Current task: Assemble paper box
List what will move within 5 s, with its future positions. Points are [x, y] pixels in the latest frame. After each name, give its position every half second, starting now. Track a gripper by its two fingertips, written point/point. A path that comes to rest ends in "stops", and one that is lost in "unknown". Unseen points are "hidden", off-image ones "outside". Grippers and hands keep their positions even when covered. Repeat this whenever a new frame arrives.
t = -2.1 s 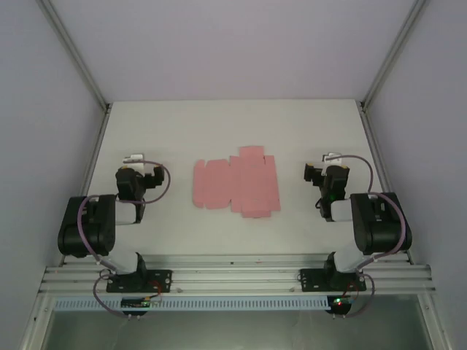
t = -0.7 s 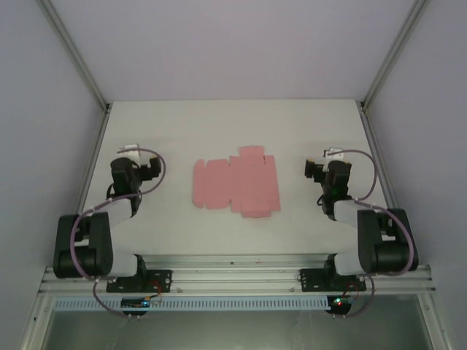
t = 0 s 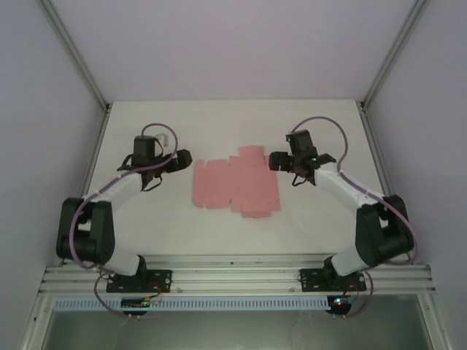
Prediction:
pink paper box: [239, 183] [239, 183] [239, 182] [238, 181] [239, 177] [240, 171] [241, 165] [243, 155] [250, 158] stops
robot's left gripper: [169, 160]/[189, 154] [187, 172]/[206, 166] [191, 177]/[210, 171] [199, 176]/[215, 170] [205, 173]/[211, 171] [209, 170]/[210, 169] [216, 155]/[216, 155] [216, 147]/[216, 147] [215, 151]/[216, 151] [210, 146]/[211, 146] [208, 147]/[209, 148]
robot's right gripper: [275, 159]/[296, 160] [259, 177]/[273, 176] [261, 179]/[273, 180] [261, 178]/[273, 179] [259, 177]/[271, 178] [260, 180]/[273, 181] [272, 167]/[293, 168] [281, 166]/[296, 164] [283, 159]/[289, 154] [286, 162]/[287, 161] [283, 164]/[284, 163]

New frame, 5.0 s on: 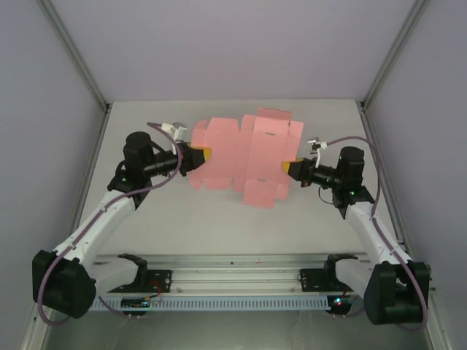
pink paper box: [248, 155] [244, 162] [243, 177] [246, 181] [242, 183] [239, 193] [237, 194] [237, 196] [235, 198] [233, 201] [232, 197]
robot's left gripper: [208, 147]/[209, 148] [189, 150]/[208, 154] [183, 159]/[204, 160] [180, 165]/[201, 165] [176, 169]/[198, 166] [170, 164]/[191, 157] [190, 161]/[208, 156] [200, 164]/[218, 162] [206, 166]/[223, 165] [210, 167]/[228, 166] [195, 167]/[214, 166]
robot's right gripper: [283, 164]/[284, 164] [276, 169]/[277, 169] [272, 172]/[273, 172] [269, 161]/[270, 161] [257, 154]/[257, 154] [247, 164]/[247, 163] [244, 164]/[244, 163] [245, 165]/[246, 165] [244, 166]/[244, 165] [247, 170]/[247, 169] [248, 167]/[248, 167]

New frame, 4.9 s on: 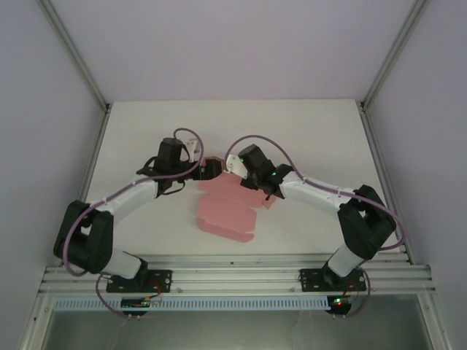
pink paper box: [232, 198] [233, 195] [233, 193] [234, 193] [234, 193] [234, 192] [236, 189] [237, 186] [241, 186] stops
robot's left gripper: [203, 165]/[222, 164] [171, 179]/[191, 173] [177, 188]/[193, 179] [196, 183]/[207, 180] [206, 181]/[216, 179] [210, 179]/[224, 180] [207, 178]/[225, 180] [188, 175]/[209, 177] [176, 182]/[198, 179] [175, 180]/[196, 176] [179, 165]/[198, 159]
robot's right gripper: [247, 168]/[247, 168] [249, 166]/[250, 165] [250, 166]/[251, 165] [252, 166]/[253, 165] [251, 165]/[252, 165] [251, 166]/[251, 165] [252, 166]/[252, 166] [251, 157]/[251, 157] [246, 153]/[246, 152] [247, 159]/[247, 158] [247, 158]/[247, 158]

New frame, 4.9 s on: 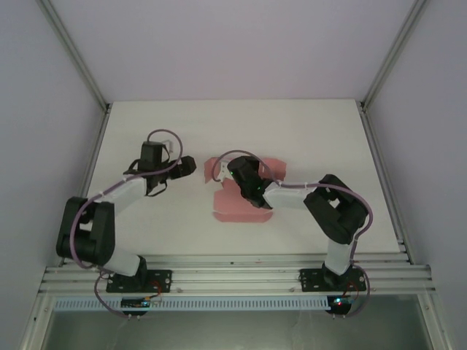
robot's left gripper: [173, 167]/[193, 161] [195, 166]/[211, 163] [206, 173]/[218, 174] [214, 173]/[222, 175] [221, 171]/[228, 174] [225, 169]/[226, 169] [222, 168]/[222, 168] [225, 169]/[225, 169] [227, 169]/[227, 169] [226, 167]/[229, 168] [229, 163]/[234, 165]
robot's right gripper: [247, 158]/[247, 158] [247, 158]/[247, 157] [247, 159]/[248, 158] [247, 159]/[248, 158] [247, 160]/[247, 159] [249, 161]/[250, 160] [246, 168]/[249, 160] [252, 157]/[267, 144] [240, 159]/[252, 150] [236, 161]/[247, 153] [236, 162]/[246, 154]

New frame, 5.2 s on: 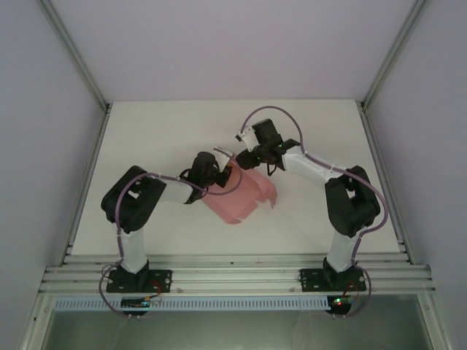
pink paper box: [236, 190] [240, 188] [245, 186] [241, 191] [238, 197] [231, 199] [230, 199] [230, 192] [229, 186] [228, 185] [228, 182]
robot's left gripper: [232, 163]/[232, 163] [225, 161]/[225, 161] [229, 163]/[229, 163] [228, 168]/[228, 168] [230, 174]/[230, 174] [222, 170]/[222, 170] [220, 170]/[220, 170] [213, 170]/[213, 170] [211, 165]/[211, 165] [211, 167]/[211, 167] [202, 165]/[202, 165]
robot's right gripper: [239, 159]/[249, 152] [238, 155]/[248, 149] [244, 154]/[259, 148] [258, 172]/[269, 157] [253, 173]/[256, 164] [251, 167]/[251, 167] [249, 170]/[250, 169] [241, 169]/[258, 147] [258, 157]/[280, 143] [251, 157]/[274, 151] [265, 159]/[290, 157]

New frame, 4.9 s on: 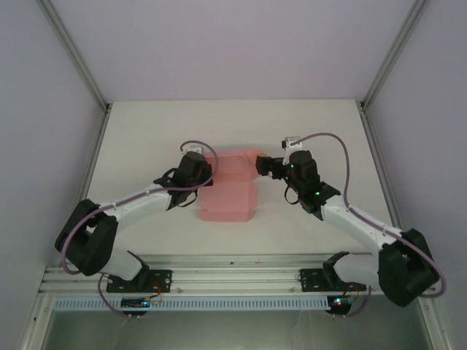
robot's right gripper: [261, 156]/[285, 154] [261, 171]/[285, 168] [249, 165]/[274, 160] [243, 169]/[267, 164] [271, 155]/[295, 153] [275, 159]/[296, 164] [243, 167]/[262, 165] [242, 169]/[263, 166] [257, 170]/[275, 164] [237, 172]/[250, 161] [248, 155]/[249, 155]

